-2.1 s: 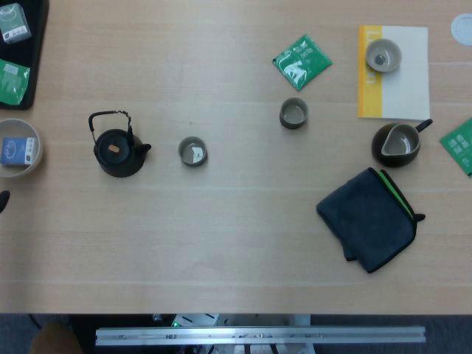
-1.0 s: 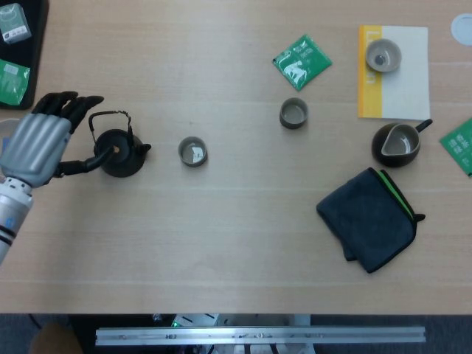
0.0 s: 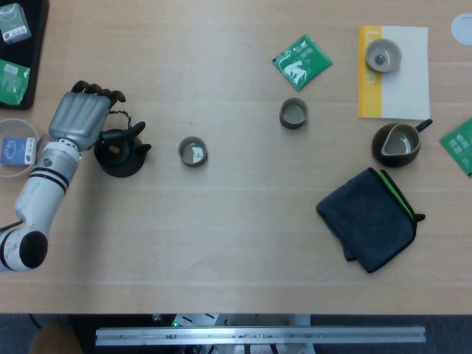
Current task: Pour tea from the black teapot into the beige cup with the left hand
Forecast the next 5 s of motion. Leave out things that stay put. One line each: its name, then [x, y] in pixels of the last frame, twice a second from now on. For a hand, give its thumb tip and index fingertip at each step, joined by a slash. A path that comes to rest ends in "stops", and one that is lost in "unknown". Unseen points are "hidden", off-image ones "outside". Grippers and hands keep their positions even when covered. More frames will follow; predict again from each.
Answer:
black teapot: [119, 150] [120, 152] [122, 157] [120, 161] [115, 167] [112, 170] [112, 170] [113, 171] [118, 173] [122, 174] [122, 175]
five-fingered robot hand: [144, 124]/[124, 100] [145, 129]/[125, 115] [152, 135]/[132, 124] [155, 144]/[133, 133] [149, 149]/[125, 140] [139, 155]/[114, 146] [135, 158]/[108, 150] [140, 169]/[113, 158] [149, 178]/[121, 164] [155, 181]/[127, 167] [156, 179]/[127, 165]

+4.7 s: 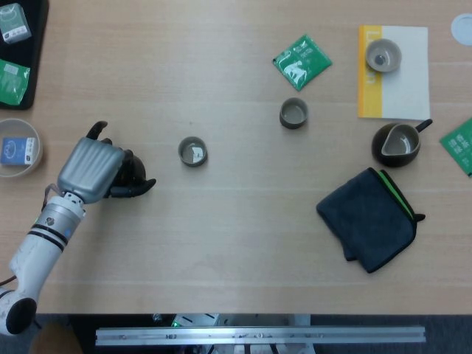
five-fingered robot hand: [156, 181]/[127, 167] [157, 178]/[128, 164] [144, 179]/[115, 165] [139, 186]/[105, 174] [135, 197]/[107, 177] [132, 206]/[107, 181] [133, 210]/[106, 185] [135, 213]/[108, 191] [136, 217]/[110, 200] [136, 221]/[110, 207] [141, 221]/[112, 212]

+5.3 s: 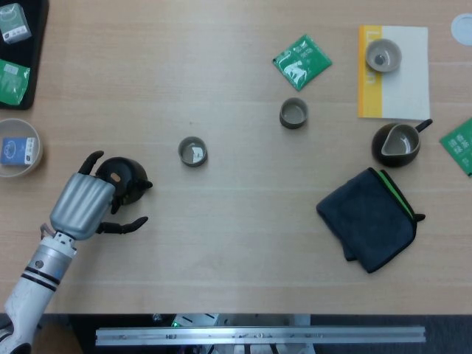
black teapot: [122, 182] [130, 184] [126, 178] [111, 158] [106, 151] [103, 146] [107, 142] [129, 143] [146, 141] [154, 139] [155, 137]
five-fingered robot hand: [147, 218]/[114, 211] [157, 203]/[122, 201] [147, 173]/[121, 174] [129, 137]/[105, 150] [117, 124]/[99, 138] [114, 123]/[102, 133] [129, 128]/[117, 133] [154, 129]/[142, 134] [174, 128]/[162, 134] [183, 131]/[172, 136] [189, 133]/[177, 138]

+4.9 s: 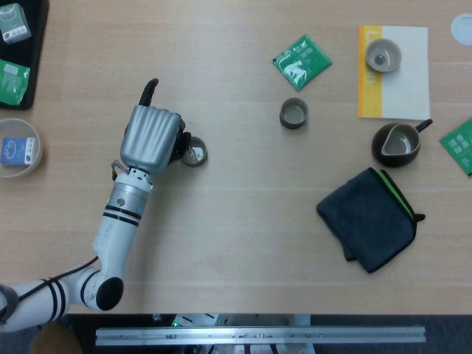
black teapot: [156, 137] [153, 136] [153, 133] [151, 132] [148, 131] [142, 129] [131, 130] [120, 138] [124, 142] [126, 140] [128, 138]
five-fingered robot hand: [188, 133]/[176, 138] [191, 134]/[179, 139] [191, 133]/[180, 138] [188, 130]/[177, 135] [181, 123]/[169, 129] [165, 113]/[153, 119] [144, 108]/[131, 115] [131, 117]/[119, 124] [136, 123]/[125, 127] [137, 125]/[129, 114] [138, 122]/[133, 94]

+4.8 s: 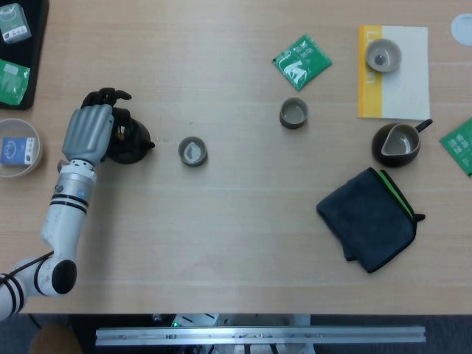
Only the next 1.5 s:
five-fingered robot hand: [136, 122]/[131, 97] [142, 122]/[137, 87] [144, 123]/[136, 79] [101, 151]/[99, 102]

